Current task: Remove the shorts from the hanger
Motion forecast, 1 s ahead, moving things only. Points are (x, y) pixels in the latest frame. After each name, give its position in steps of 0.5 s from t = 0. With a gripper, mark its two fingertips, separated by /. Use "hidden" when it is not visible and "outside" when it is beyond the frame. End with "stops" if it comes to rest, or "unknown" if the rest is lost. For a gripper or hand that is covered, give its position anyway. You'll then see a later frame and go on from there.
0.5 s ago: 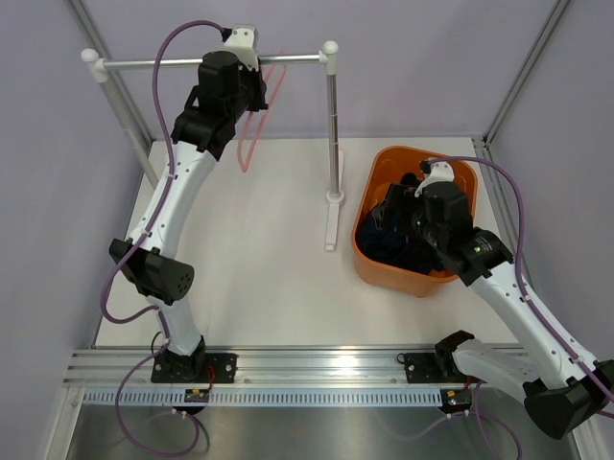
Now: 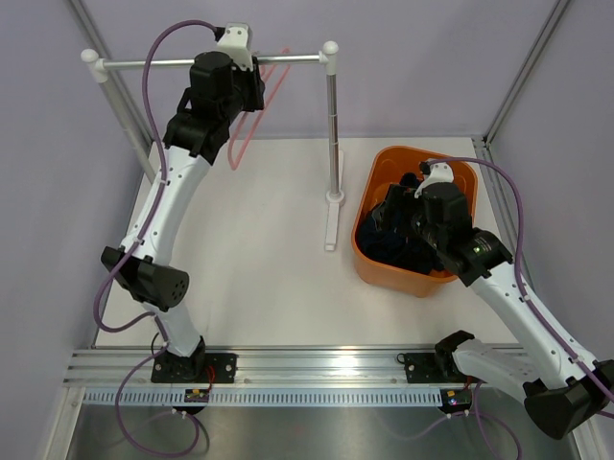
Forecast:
robot's left gripper: (254, 84)/(262, 85) (236, 85)/(256, 86) (244, 127)/(267, 132)

